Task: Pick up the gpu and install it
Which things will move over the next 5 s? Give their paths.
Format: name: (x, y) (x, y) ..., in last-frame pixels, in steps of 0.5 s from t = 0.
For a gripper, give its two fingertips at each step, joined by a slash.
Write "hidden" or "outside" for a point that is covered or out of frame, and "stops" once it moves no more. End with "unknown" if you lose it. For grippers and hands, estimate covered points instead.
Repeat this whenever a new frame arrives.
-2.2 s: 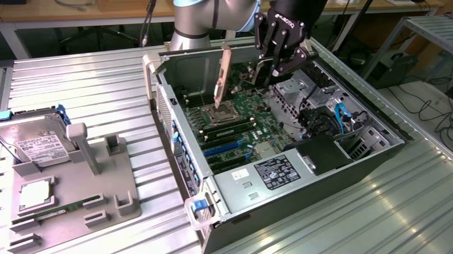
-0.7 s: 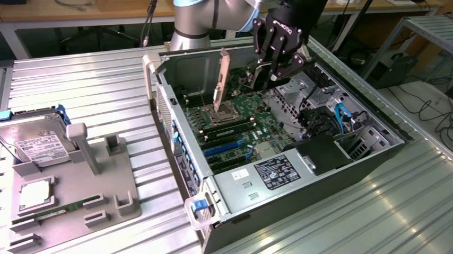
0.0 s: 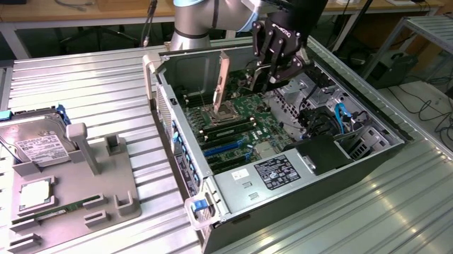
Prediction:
graphics card with metal bracket: (251, 79) (251, 80) (251, 82) (250, 83) (250, 85) (249, 86) (249, 88) (248, 89) (248, 91) stops
gripper: (261, 83)/(267, 89) (261, 84)/(266, 90) (260, 86)/(265, 92) (260, 87)/(265, 93) (259, 88)/(265, 95) (259, 90)/(264, 96) (258, 91)/(263, 98) (258, 93)/(263, 99) (257, 94)/(263, 100) stops

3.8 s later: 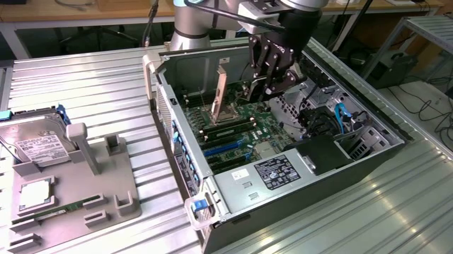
graphics card with metal bracket: (248, 90) (247, 92) (247, 93) (247, 95) (246, 96) (246, 97) (245, 99) (244, 101) (243, 104) (237, 113) (228, 126)
gripper: (258, 94)/(263, 100) (257, 95)/(262, 101) (257, 96)/(262, 102) (256, 97)/(261, 103) (256, 98)/(261, 104) (256, 99)/(261, 105) (256, 100)/(261, 106) (255, 102)/(260, 108) (254, 106)/(259, 112) (248, 113)/(252, 119) (233, 130)/(236, 136)

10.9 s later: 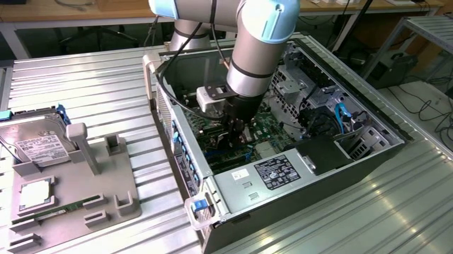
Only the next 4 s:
gripper: (225, 142)/(228, 148) (224, 143)/(227, 149) (223, 144)/(227, 150) (223, 144)/(227, 150) (223, 144)/(226, 150) (224, 141)/(228, 149) (225, 136)/(230, 145) (228, 129)/(232, 137) (229, 125)/(234, 134)

